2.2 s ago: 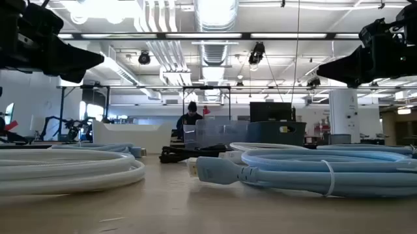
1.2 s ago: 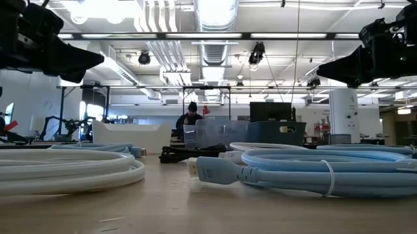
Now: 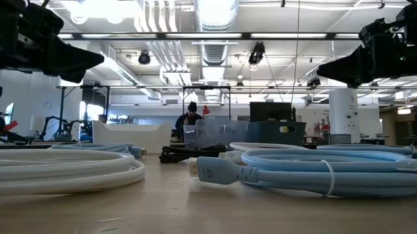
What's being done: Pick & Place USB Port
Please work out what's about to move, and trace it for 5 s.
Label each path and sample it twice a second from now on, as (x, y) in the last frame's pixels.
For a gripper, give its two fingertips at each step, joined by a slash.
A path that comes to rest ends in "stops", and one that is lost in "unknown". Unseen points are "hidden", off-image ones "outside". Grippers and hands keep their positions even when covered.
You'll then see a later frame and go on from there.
robot's left gripper: (101, 69)/(99, 68) (101, 69)/(99, 68) (101, 69)/(99, 68) (101, 69)/(99, 68) (101, 69)/(99, 68) (101, 69)/(99, 68) (102, 67)/(100, 65) (108, 68)/(105, 62) (110, 97)/(108, 94) (116, 127)/(117, 130) (111, 147)/(109, 152)
robot's right gripper: (318, 70)/(317, 74) (318, 70)/(317, 74) (318, 70)/(317, 74) (318, 70)/(317, 74) (318, 70)/(317, 74) (318, 65)/(317, 74) (318, 55)/(316, 65) (315, 63)/(315, 70) (311, 53)/(308, 58) (303, 63)/(301, 69) (300, 71)/(297, 79)

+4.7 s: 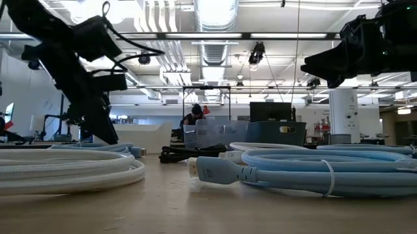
light blue coiled cable: (96, 151) (99, 151) (141, 102) (140, 99) (137, 124) (135, 131) (137, 131) (133, 132) stops
robot's left gripper: (116, 137)/(116, 142) (111, 151)/(110, 153) (145, 89)/(146, 90) (128, 86)/(130, 89) (133, 109)/(134, 113) (129, 109)/(131, 118) (134, 103)/(136, 116) (132, 103)/(133, 116) (134, 112)/(135, 124) (146, 107)/(149, 118) (160, 109)/(164, 117)
robot's right gripper: (303, 63)/(300, 69) (298, 71)/(295, 80) (299, 75)/(295, 86) (298, 82)/(294, 94) (295, 82)/(292, 93) (296, 82)/(292, 93) (294, 86)/(291, 97) (326, 120)/(324, 122) (342, 152)/(338, 150) (331, 138)/(326, 136) (341, 158)/(334, 152)

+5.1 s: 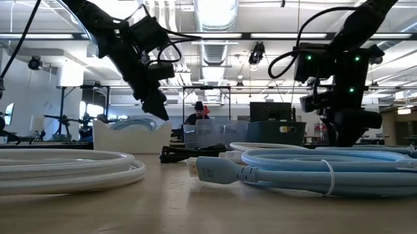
light blue coiled cable: (366, 153) (358, 151) (324, 147) (293, 123) (263, 87) (247, 71) (245, 73) (240, 71) (235, 81) (214, 83) (193, 92)
white coiled cable: (266, 153) (266, 153) (245, 153) (224, 154) (216, 154) stops
black bundled cable: (194, 154) (194, 154) (192, 154) (176, 154) (170, 154) stops
robot's left gripper: (161, 108)/(165, 116) (186, 107)/(188, 104) (202, 86)/(202, 73) (201, 89)/(207, 76) (201, 106)/(208, 93) (220, 87)/(224, 70) (224, 78)/(227, 60) (224, 77)/(229, 62) (223, 78)/(224, 77) (203, 78)/(203, 77) (154, 69)/(154, 69)
robot's right gripper: (344, 163)/(337, 157) (333, 153)/(330, 151) (316, 143)/(316, 143) (285, 111)/(285, 111) (268, 68)/(268, 68) (252, 64)/(252, 64) (254, 72)/(254, 72) (250, 69)/(250, 69) (249, 70)/(249, 70) (253, 75)/(255, 75) (252, 75)/(256, 75)

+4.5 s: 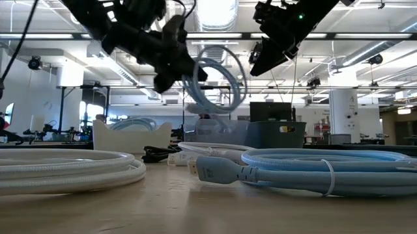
light blue coiled cable: (214, 83) (193, 92) (171, 101) (150, 110) (137, 114) (135, 120) (134, 124) stops
white coiled cable: (216, 154) (216, 154) (216, 154) (216, 154) (216, 154) (216, 154) (216, 154) (216, 154) (216, 154) (220, 145) (223, 105)
robot's left gripper: (203, 78)/(203, 77) (154, 69)/(154, 69) (145, 88)/(145, 87) (140, 112)/(140, 111) (122, 115)/(125, 116) (116, 102)/(121, 105) (113, 77)/(119, 76) (134, 66)/(132, 52) (148, 56)/(147, 46) (153, 68)/(153, 61) (165, 86)/(167, 82)
robot's right gripper: (253, 75)/(255, 75) (252, 75)/(256, 75) (253, 76)/(256, 76) (259, 86)/(262, 86) (258, 86)/(261, 85) (258, 86)/(261, 85) (258, 85)/(261, 86) (236, 95)/(240, 99) (231, 153)/(236, 152) (232, 153)/(232, 153) (223, 84)/(223, 84)

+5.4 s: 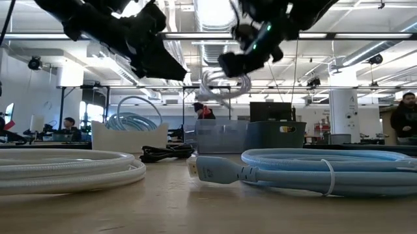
white coiled cable: (224, 86) (218, 114) (219, 122) (219, 131) stops
white coiled cable: (62, 172) (62, 172) (62, 172) (62, 172) (62, 172) (62, 172) (74, 164) (110, 134) (141, 130) (158, 128) (165, 126)
robot's left gripper: (182, 78)/(184, 74) (185, 92)/(187, 89) (185, 91)/(187, 87) (176, 95)/(172, 87) (132, 99)/(116, 89) (108, 146)/(90, 142) (114, 168)/(102, 170) (160, 120)/(159, 121) (168, 99)/(168, 100) (174, 91)/(174, 91) (173, 92)/(173, 93)
robot's right gripper: (238, 76)/(238, 76) (228, 101)/(230, 101) (222, 107)/(226, 103) (234, 90)/(239, 85) (236, 85)/(238, 84) (229, 85)/(228, 89) (214, 70)/(215, 77) (190, 87)/(193, 95) (184, 92)/(188, 99) (191, 104)/(192, 106) (193, 103)/(193, 103)

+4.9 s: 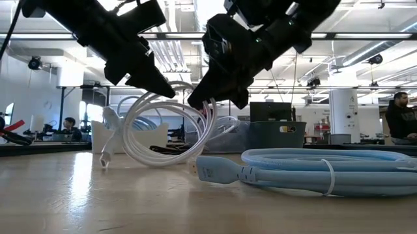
white coiled cable: (164, 126) (168, 124) (169, 117) (181, 107) (207, 96) (214, 98) (224, 110) (223, 119) (225, 126) stops
robot's left gripper: (172, 93)/(172, 93) (172, 89)/(174, 93) (174, 60)/(177, 60) (168, 28)/(171, 22) (169, 36)/(173, 32) (168, 38)/(172, 34) stops
robot's right gripper: (190, 102)/(190, 102) (194, 99)/(194, 99) (195, 100)/(195, 100) (192, 81)/(192, 81) (222, 85)/(222, 85) (222, 76)/(222, 76) (226, 95)/(226, 95) (224, 96)/(228, 97) (222, 79)/(228, 79) (275, 90)/(273, 95) (296, 130)/(292, 136)

